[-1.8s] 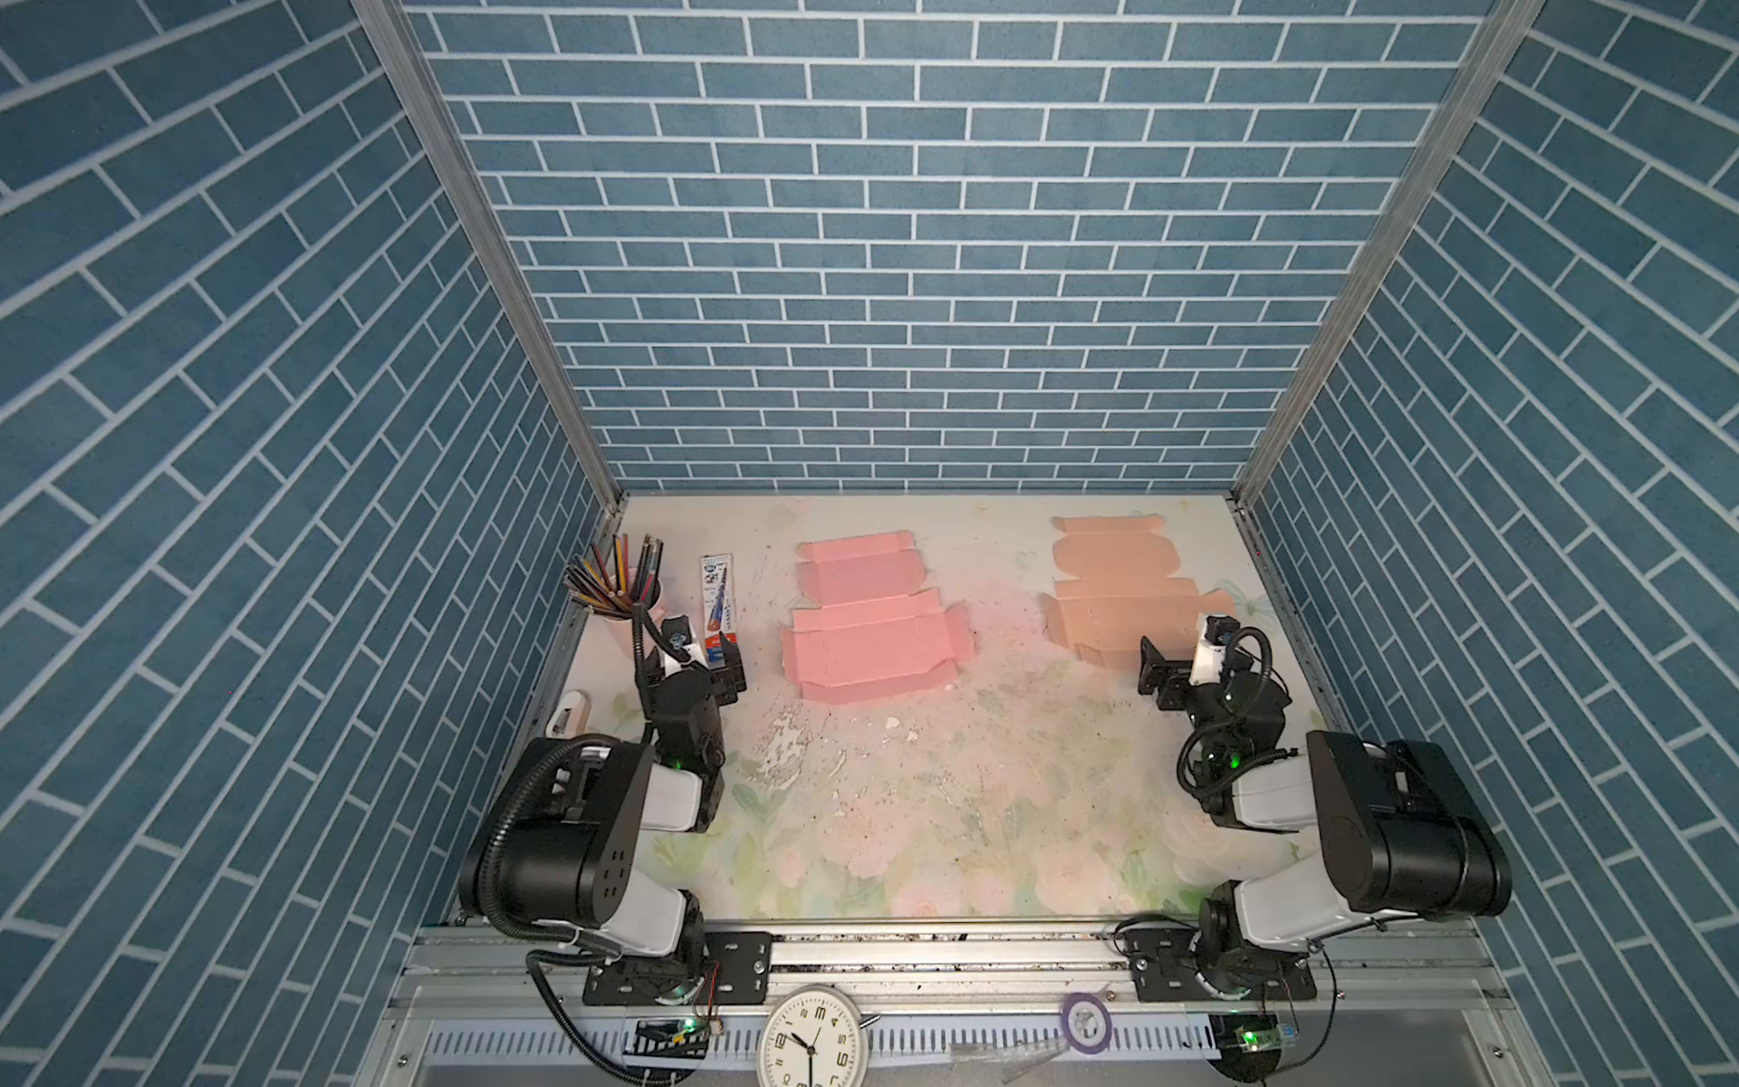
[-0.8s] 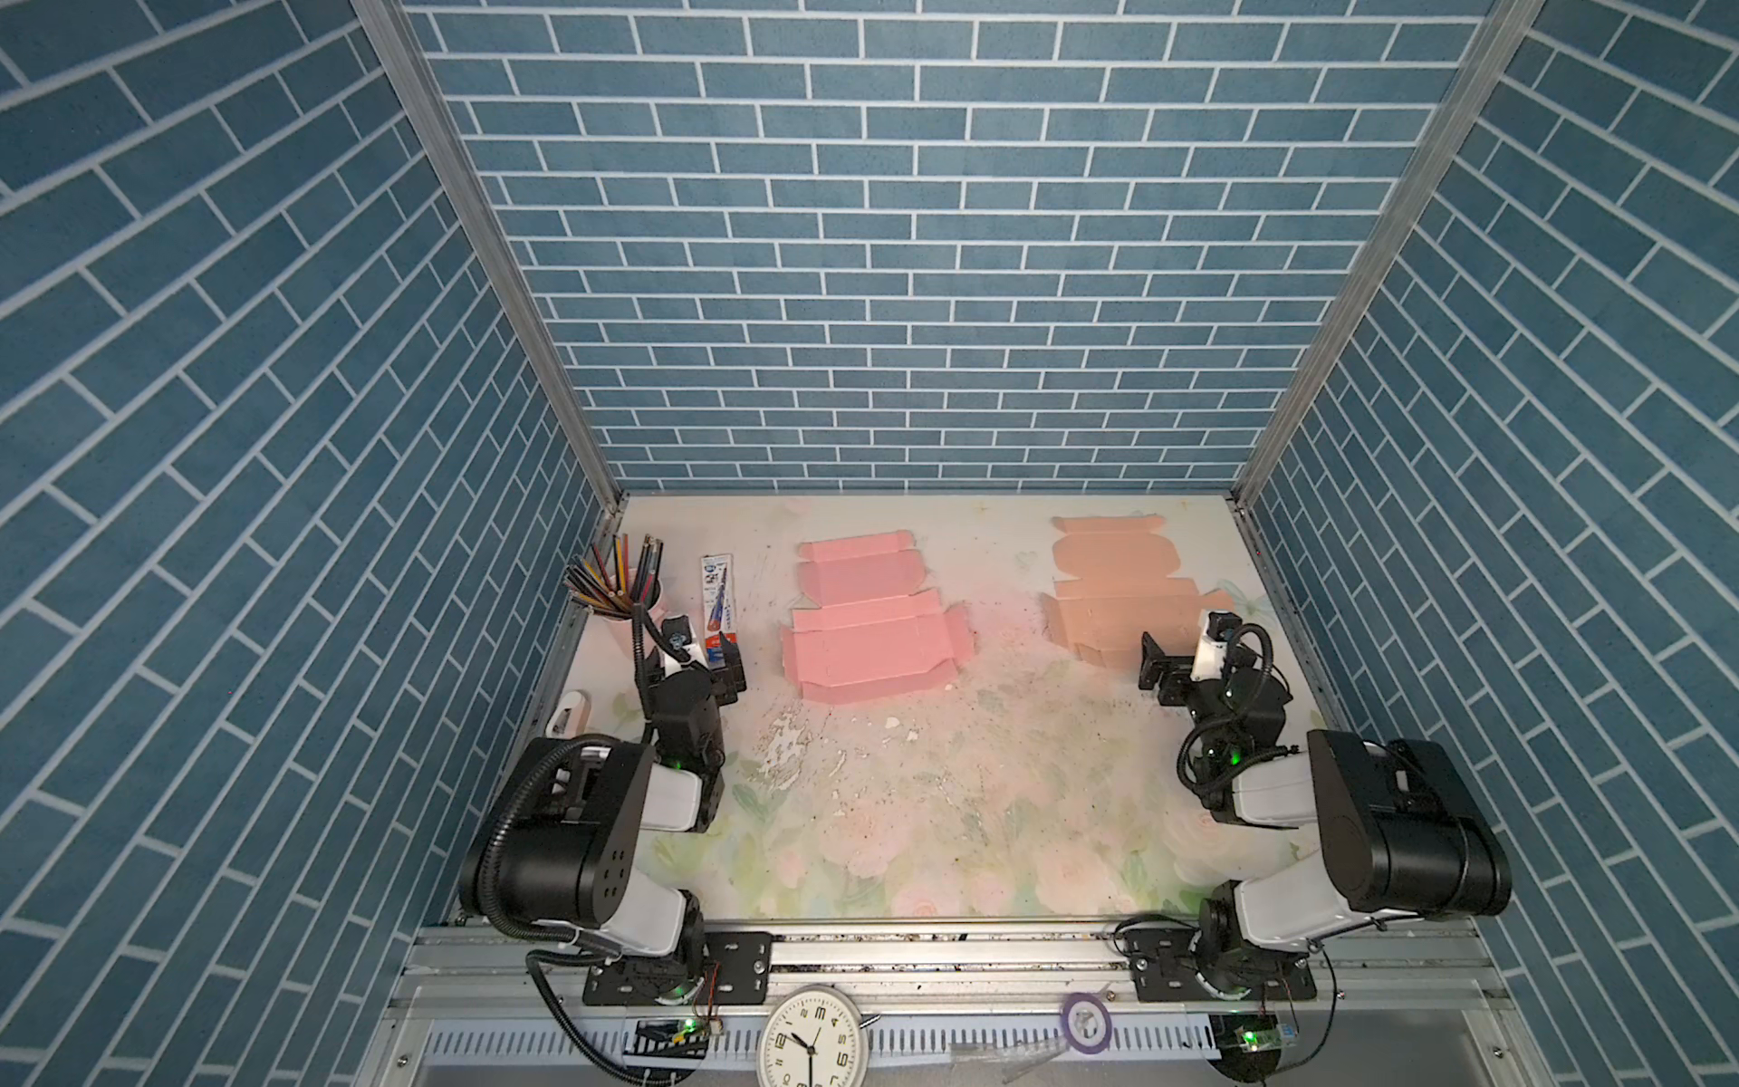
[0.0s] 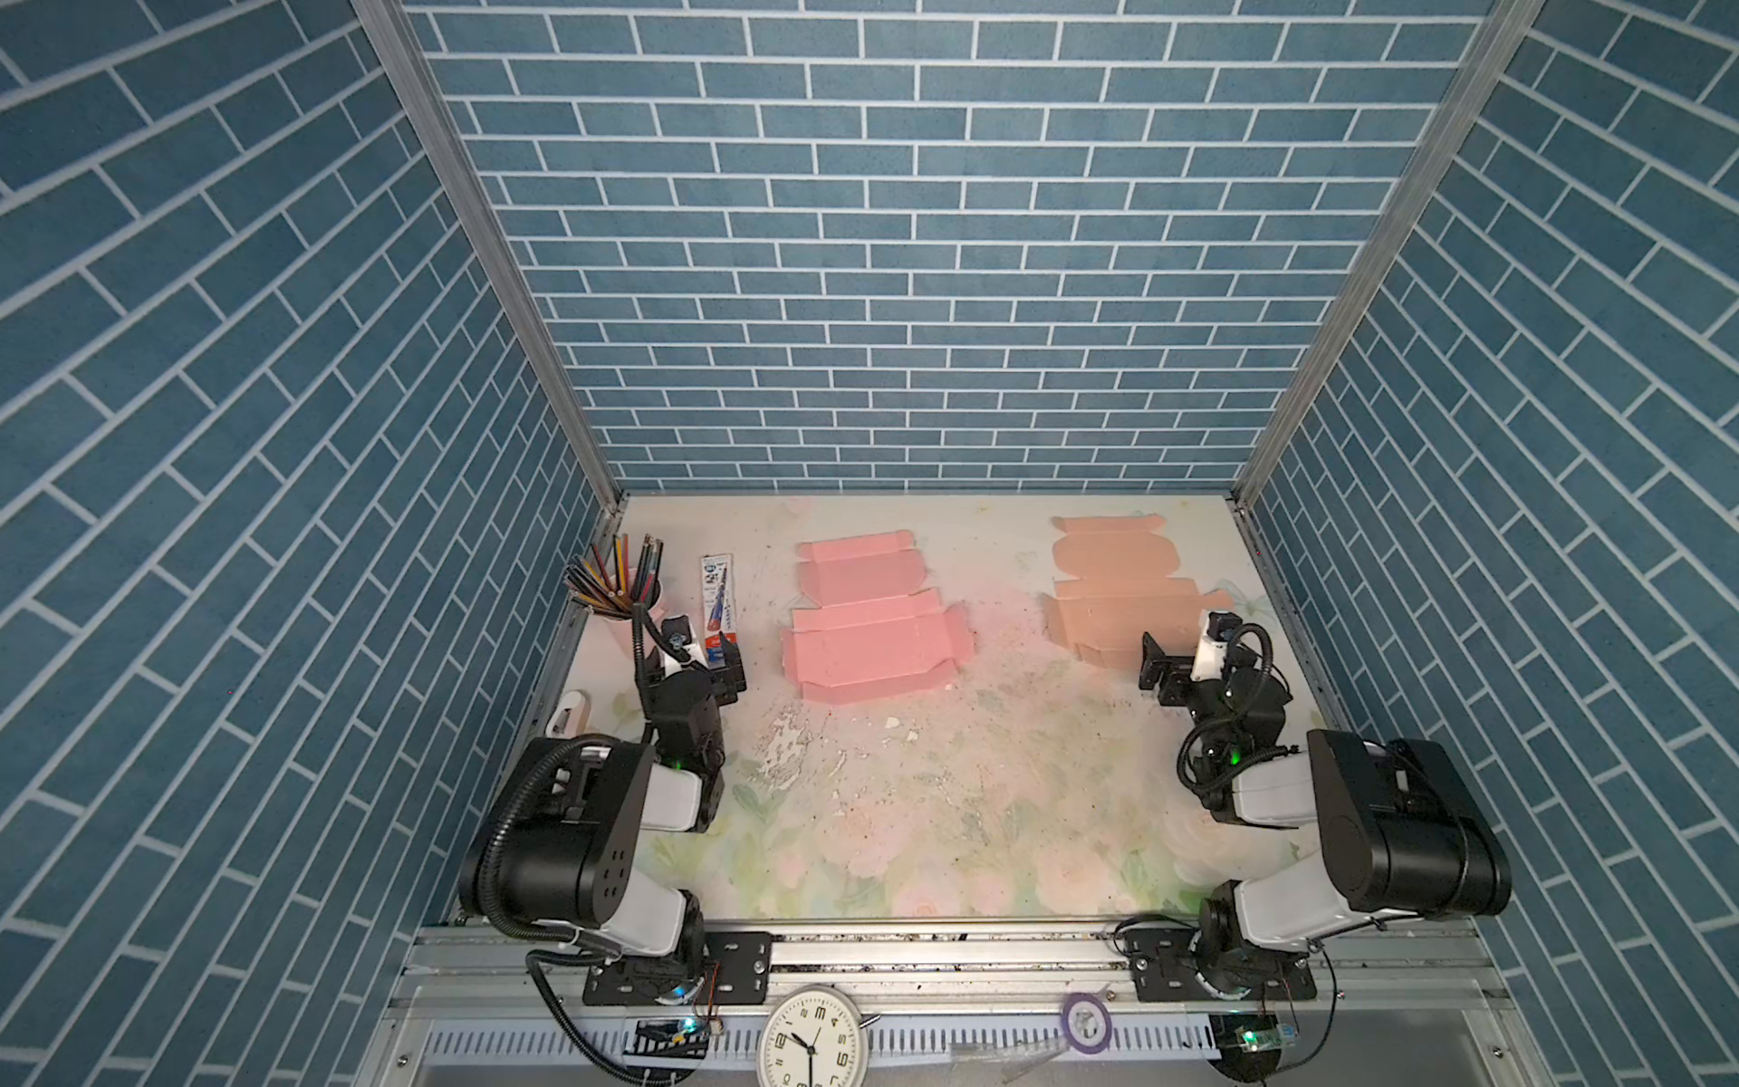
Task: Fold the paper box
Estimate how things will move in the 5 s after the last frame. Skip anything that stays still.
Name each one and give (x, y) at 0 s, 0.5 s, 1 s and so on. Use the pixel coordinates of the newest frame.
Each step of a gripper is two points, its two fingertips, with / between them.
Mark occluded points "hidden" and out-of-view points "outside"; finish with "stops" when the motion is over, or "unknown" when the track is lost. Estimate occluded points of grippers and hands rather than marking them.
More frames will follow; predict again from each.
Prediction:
pink paper box blank: (875, 622) (875, 622) (875, 622) (875, 622) (875, 622) (875, 622) (885, 630) (901, 661) (908, 678) stops
robot's left gripper: (660, 648)/(720, 636) (657, 645)/(718, 633) (682, 602)/(744, 590) (757, 613)/(813, 601) (759, 648)/(801, 635) (775, 650)/(789, 646) (797, 657)/(799, 656) (812, 690)/(815, 690) (816, 719)/(837, 714) (807, 709)/(835, 705) (813, 686)/(842, 684)
robot's right gripper: (1148, 636)/(1213, 638) (1149, 634)/(1214, 636) (1142, 612)/(1210, 613) (1095, 634)/(1158, 640) (1039, 688)/(1091, 684) (1040, 688)/(1082, 683) (1038, 689)/(1082, 684) (1027, 714)/(1066, 710) (1015, 724)/(1049, 722) (997, 701)/(1019, 699) (989, 694)/(993, 693)

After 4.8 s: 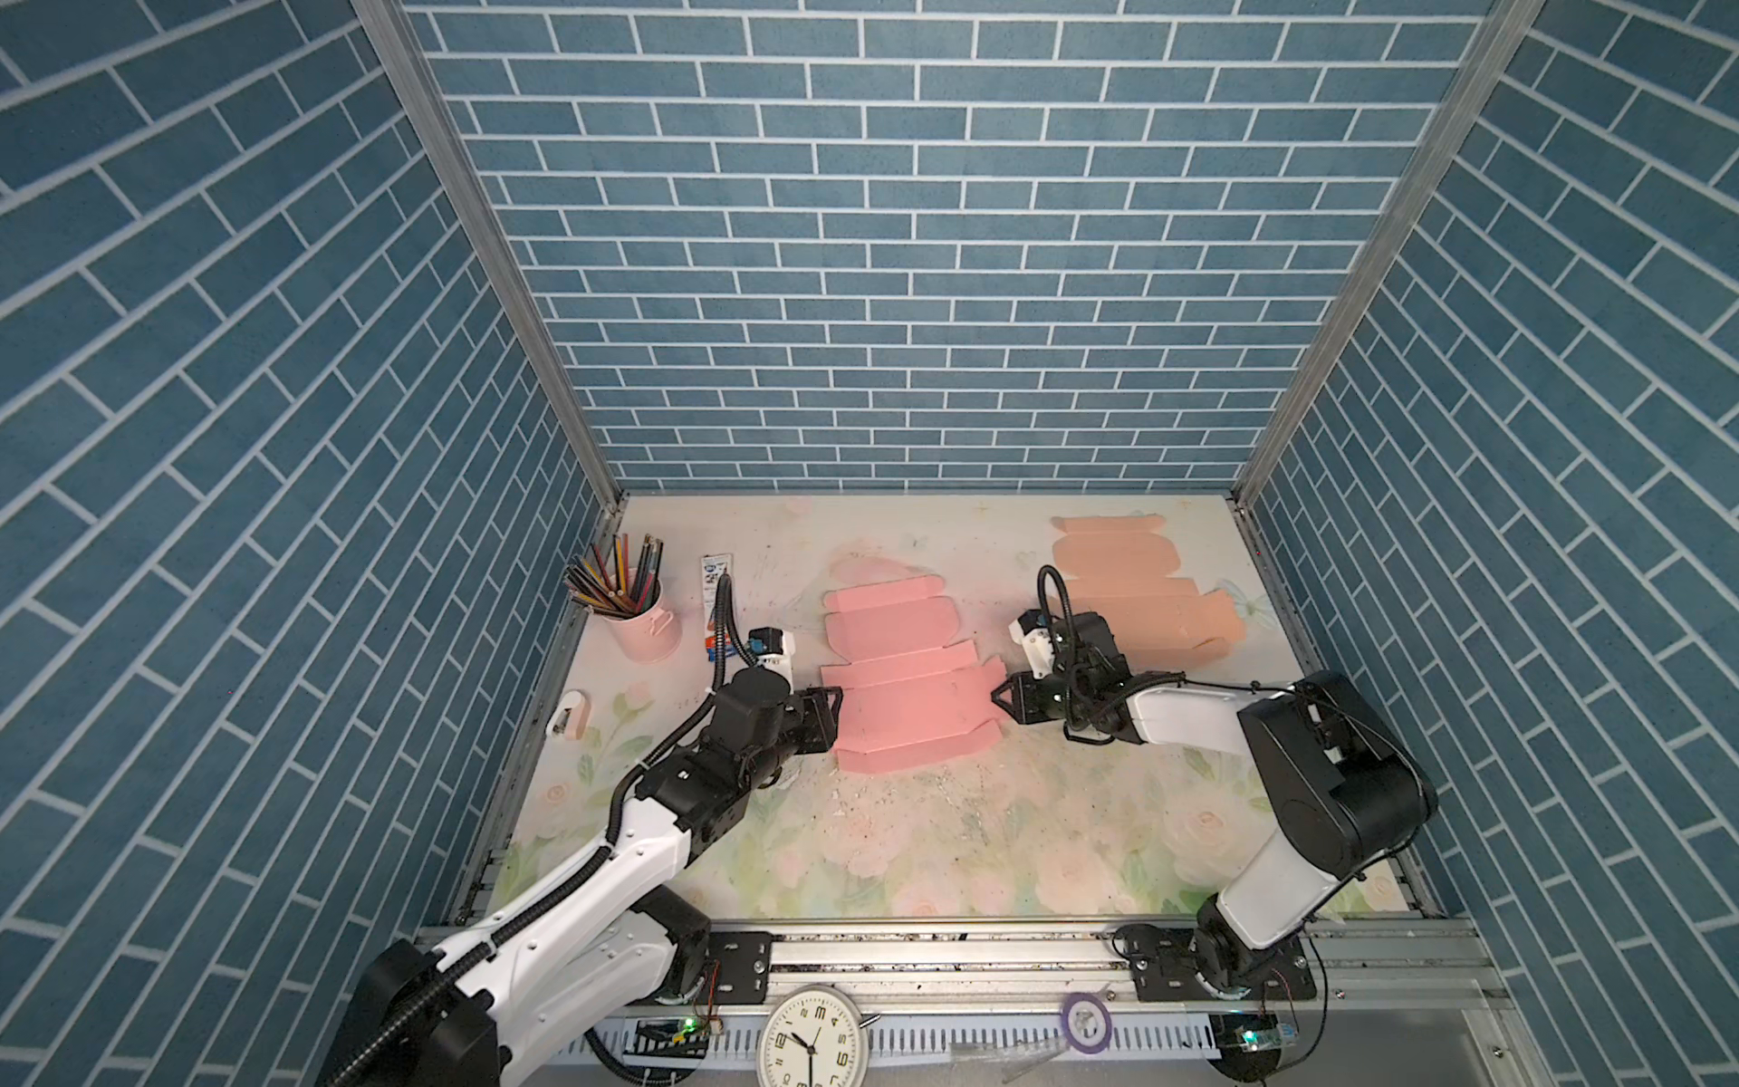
pink paper box blank: (908, 679) (902, 693) (913, 701) (915, 702) (917, 703) (918, 704) (916, 712) stops
robot's left gripper: (813, 695)/(841, 692) (816, 687)/(845, 686) (826, 685)/(856, 684) (825, 691)/(854, 688) (834, 725)/(864, 724) (846, 746)/(876, 746) (883, 778)/(913, 780) (907, 796)/(937, 800) (920, 794)/(950, 799) (891, 754)/(921, 756) (853, 752)/(882, 751)
robot's right gripper: (991, 697)/(1000, 696) (986, 685)/(988, 684) (995, 680)/(1006, 674) (998, 691)/(1028, 674) (1001, 766)/(1033, 759) (996, 764)/(1029, 759) (1002, 757)/(1031, 755) (1001, 734)/(1027, 734) (998, 723)/(1017, 724) (993, 714)/(1004, 715) (990, 711)/(997, 712)

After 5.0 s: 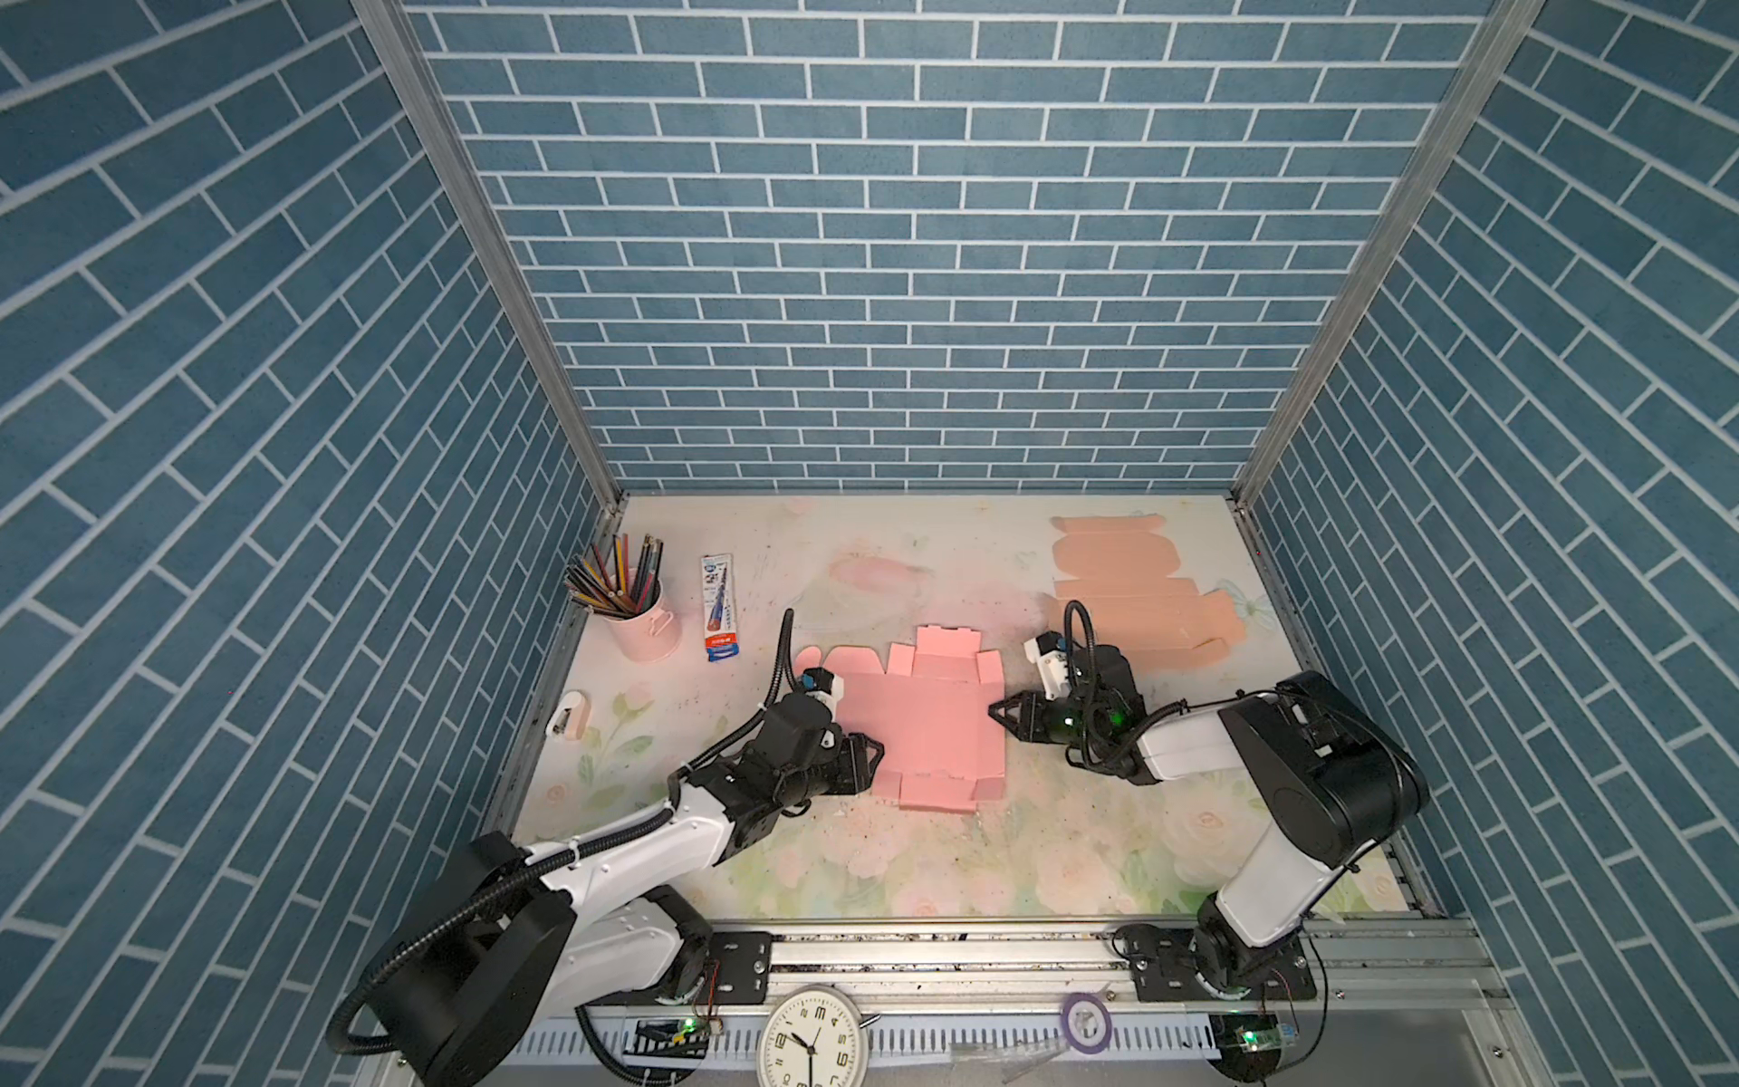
pink paper box blank: (910, 717) (910, 717) (929, 720) (950, 723) stops
robot's left gripper: (853, 752)/(882, 751) (857, 752)/(886, 751) (851, 743)/(879, 743) (850, 747)/(879, 747) (851, 751)/(879, 750) (856, 749)/(883, 749) (856, 749)/(883, 750) (900, 701)/(901, 701) (955, 629)/(955, 629) (974, 608)/(975, 609) (981, 624)/(982, 624)
robot's right gripper: (990, 711)/(997, 712) (987, 707)/(993, 708) (1010, 694)/(1011, 695) (1030, 695)/(1031, 695) (1029, 708)/(1046, 710) (1029, 726)/(1039, 729) (1035, 721)/(1036, 721) (1029, 699)/(1030, 699) stops

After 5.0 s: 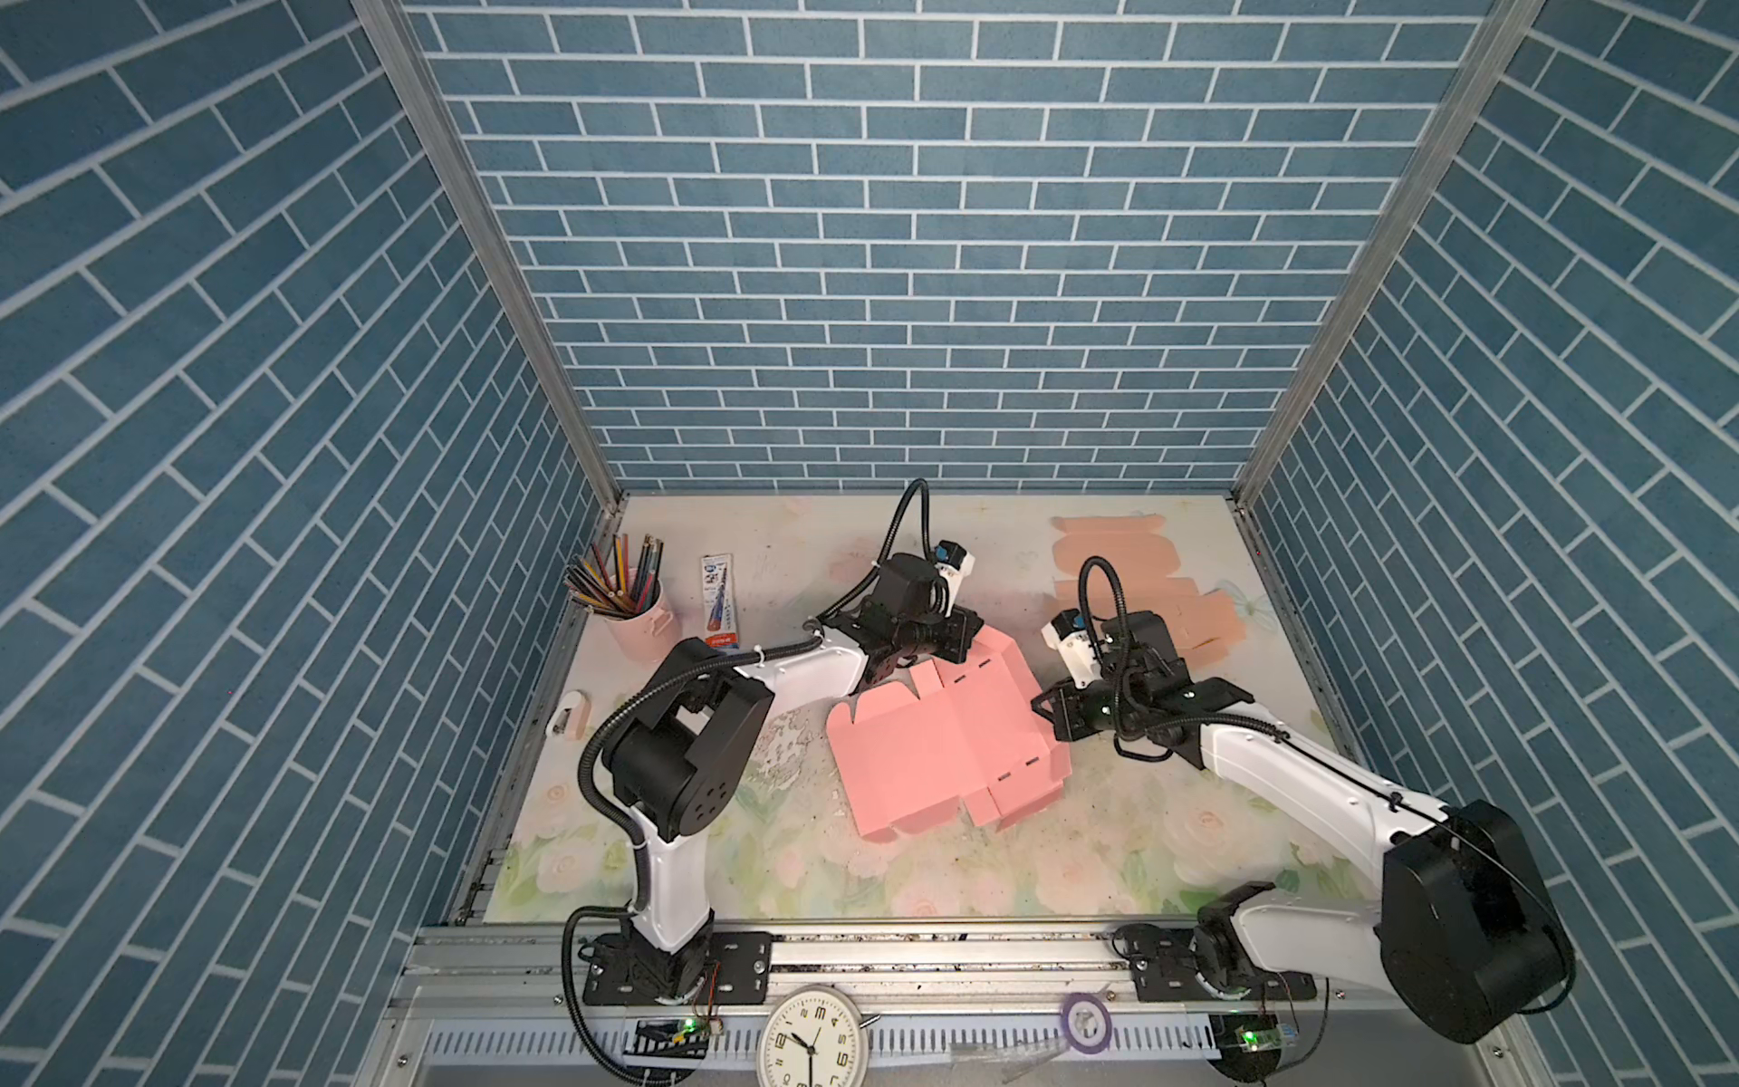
pink paper box blank: (948, 734) (948, 736) (943, 755) (946, 761) (948, 759) (948, 756) (946, 751) (945, 763) stops
robot's left gripper: (981, 624)/(982, 624) (990, 646)/(991, 646) (962, 679)/(963, 680) (903, 671)/(924, 677) (898, 676)/(931, 686) (911, 689)/(937, 698) (925, 703)/(941, 709) (908, 698)/(923, 703) (860, 627)/(875, 627) (876, 645)/(892, 645) (889, 658)/(906, 660)
robot's right gripper: (1033, 705)/(1034, 705) (1033, 705)/(1034, 705) (1026, 717)/(1028, 716) (1026, 716)/(1027, 715) (1025, 710)/(1026, 710) (1025, 708)/(1026, 708) (1021, 701)/(1022, 700) (1016, 708)/(1017, 707) (1010, 705)/(1010, 704) (995, 701)/(995, 699) (985, 685)/(985, 684)

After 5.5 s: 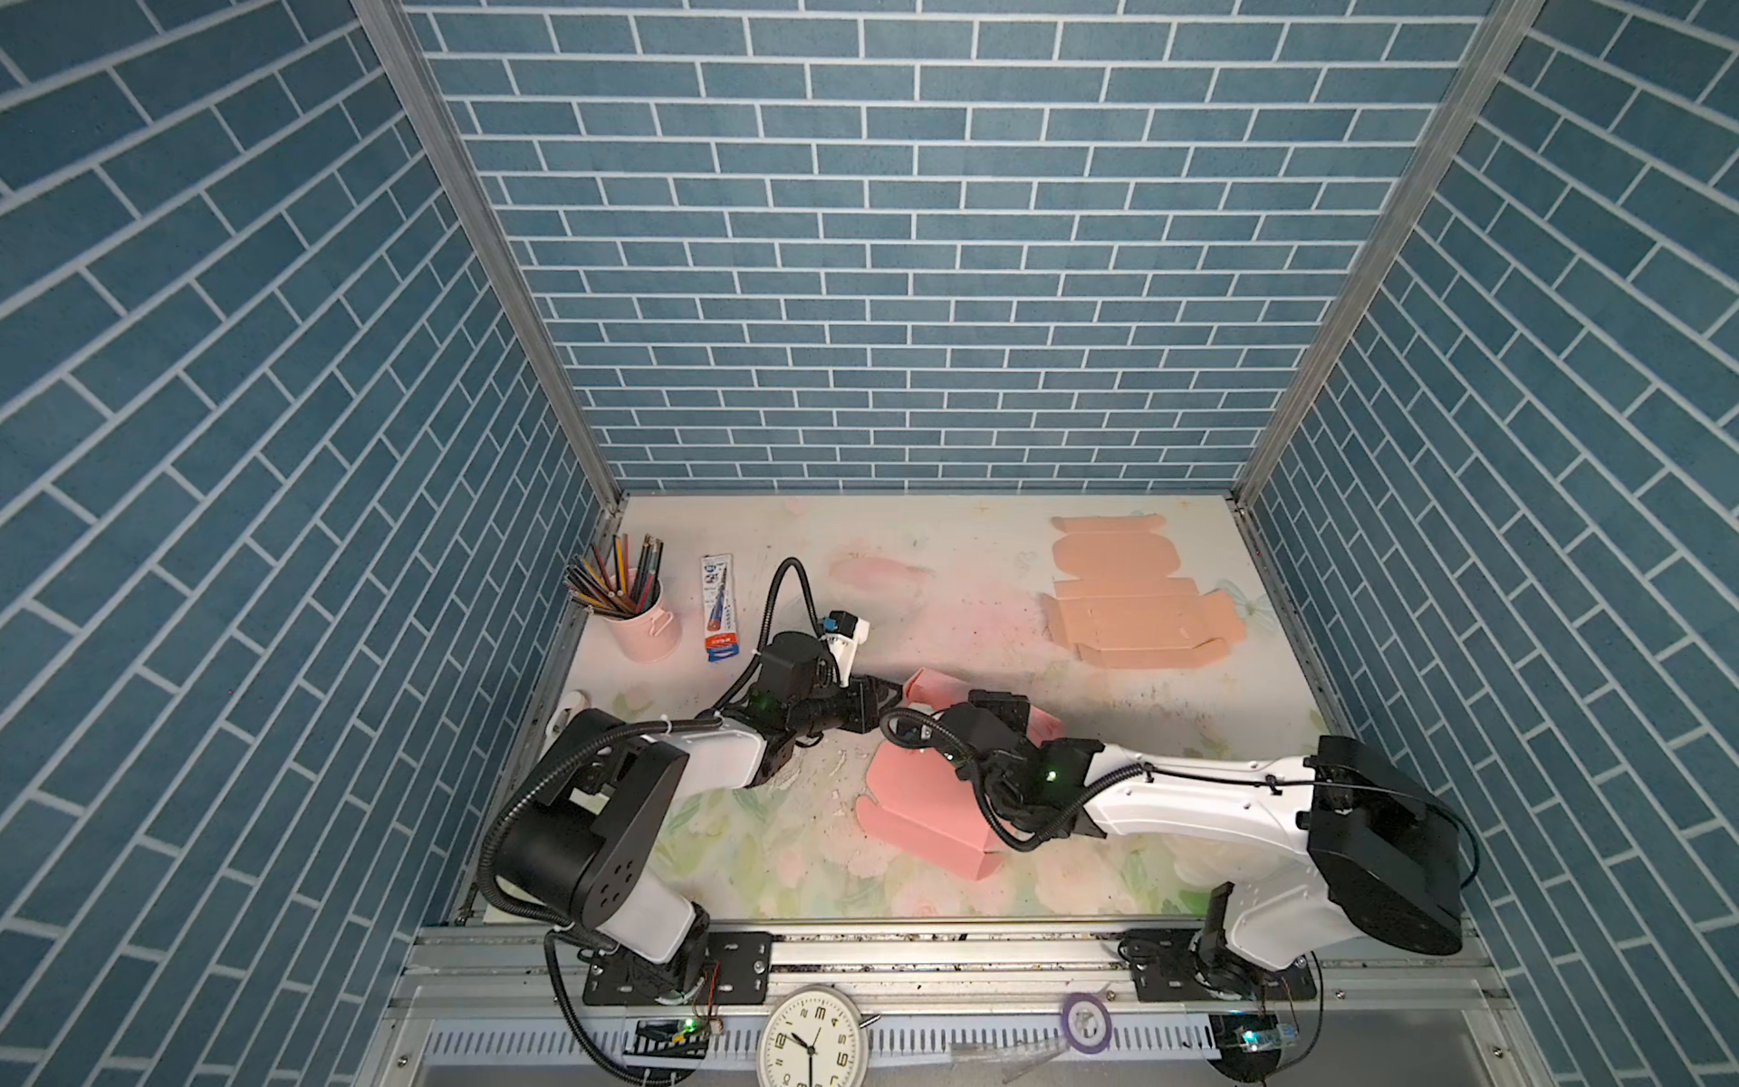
pink paper box blank: (954, 772) (953, 776) (949, 779) (944, 785) (941, 790) (934, 797) (936, 801) stops
robot's left gripper: (889, 690)/(904, 693) (883, 722)/(900, 728) (889, 721)/(909, 731) (883, 716)/(903, 726) (892, 713)/(907, 721) (897, 716)/(905, 720) (901, 720)/(907, 723) (913, 721)/(919, 725) stops
robot's right gripper: (981, 696)/(982, 695) (976, 704)/(976, 703) (971, 714)/(971, 713) (964, 722)/(964, 721) (960, 725)/(960, 724) (955, 745)/(957, 730) (952, 719)/(976, 691) (951, 697)/(973, 684) (948, 708)/(966, 699) (940, 713)/(953, 707) (938, 720)/(948, 715)

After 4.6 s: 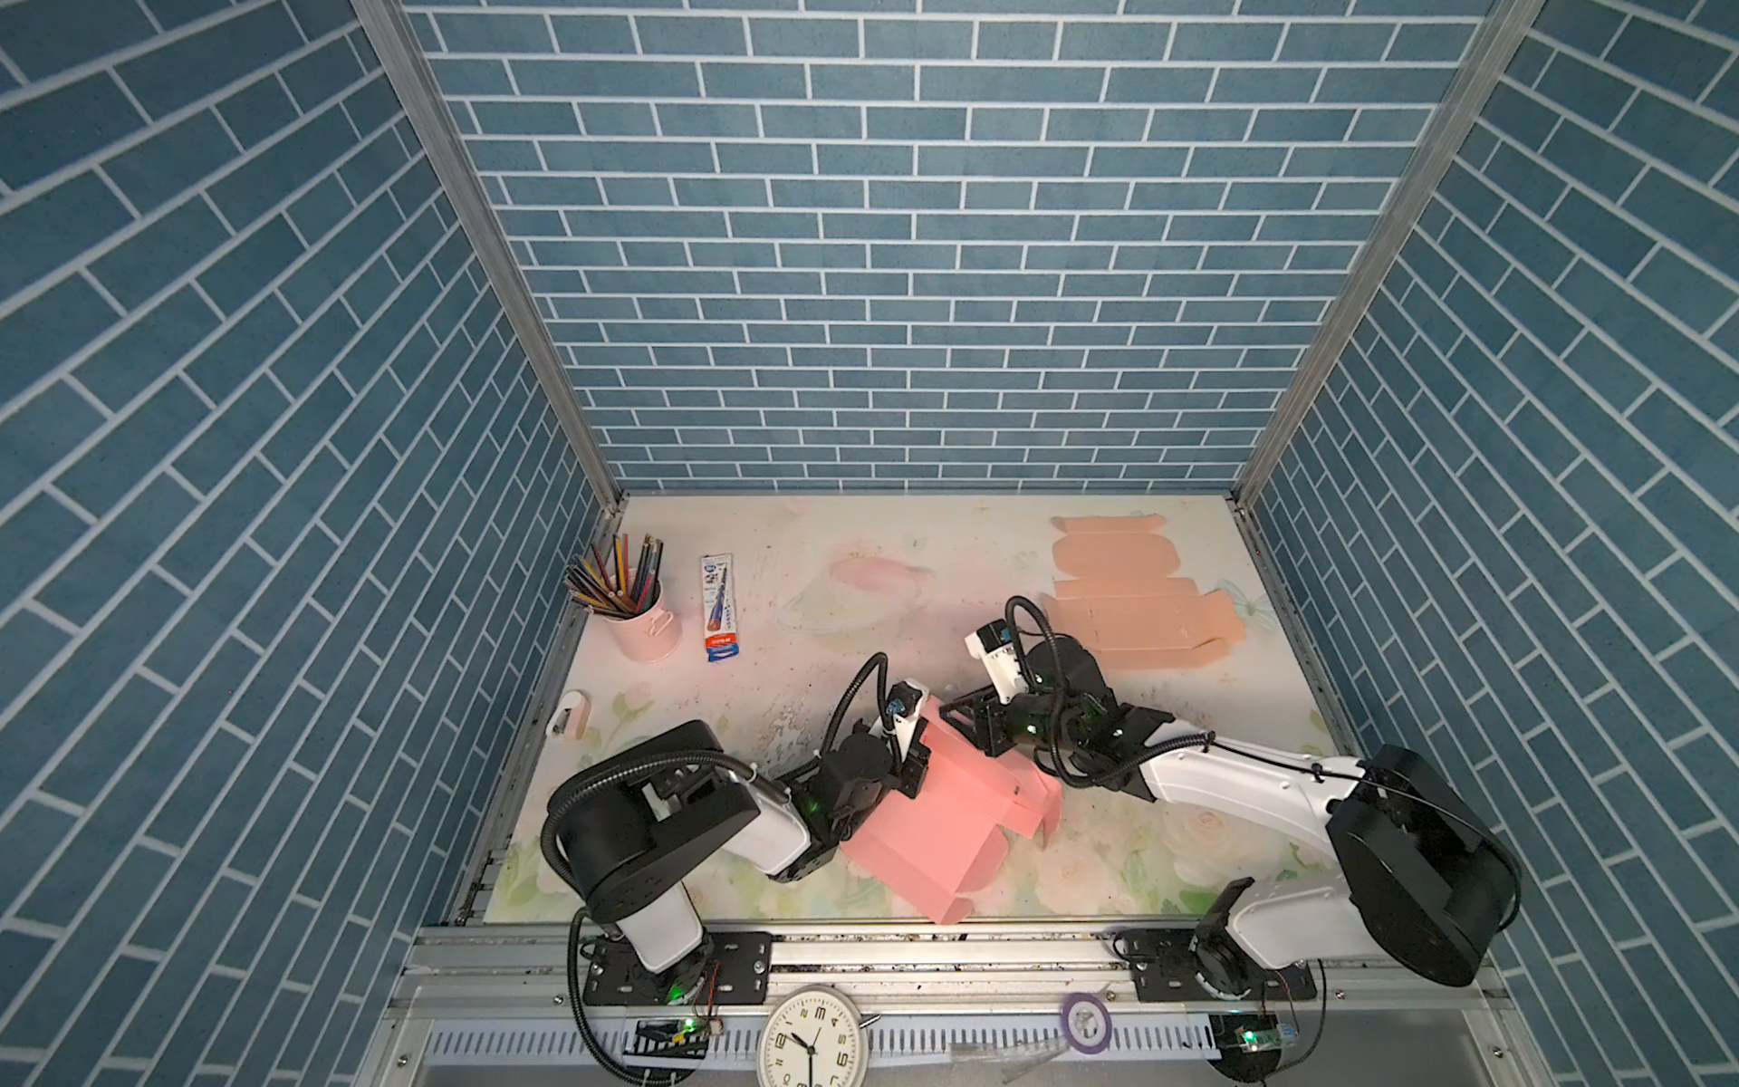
robot's right gripper: (940, 714)/(953, 708) (937, 722)/(947, 717) (935, 726)/(944, 721) (937, 725)/(946, 720) (944, 717)/(955, 714) (946, 716)/(956, 713) (946, 716)/(956, 713) (948, 716)/(958, 712) (948, 716)/(958, 712) (959, 716)/(973, 711) (998, 698)/(1001, 696)

